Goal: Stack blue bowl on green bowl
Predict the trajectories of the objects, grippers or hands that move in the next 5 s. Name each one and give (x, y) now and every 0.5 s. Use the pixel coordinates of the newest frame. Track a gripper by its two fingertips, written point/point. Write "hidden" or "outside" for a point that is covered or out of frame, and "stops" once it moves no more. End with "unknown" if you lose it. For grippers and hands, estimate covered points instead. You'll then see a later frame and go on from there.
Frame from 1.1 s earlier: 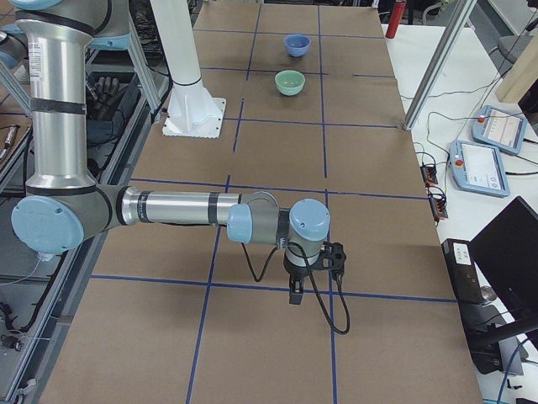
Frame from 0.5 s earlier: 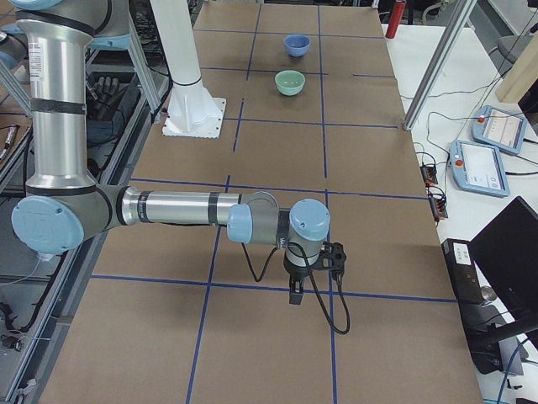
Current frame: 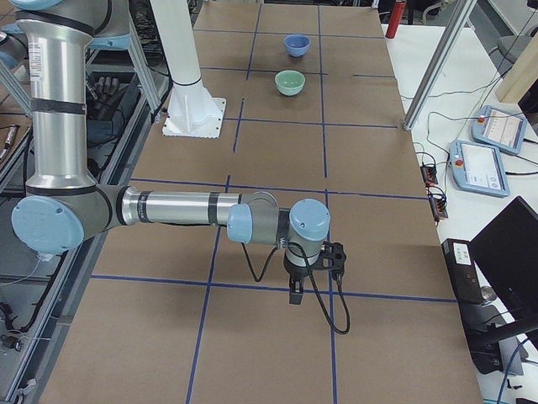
blue bowl: (297, 45) (297, 45) (297, 45) (296, 45) (296, 45) (297, 45) (299, 45) (298, 51) (296, 61) (294, 71) (293, 74)
left gripper: outside outside (297, 39)/(297, 35) (296, 39)/(296, 35) (295, 39)/(295, 36) (295, 39)/(295, 35) (295, 38)/(294, 35) (294, 43)/(293, 40) (292, 53)/(291, 50) (290, 63)/(289, 59) (289, 66)/(288, 63)

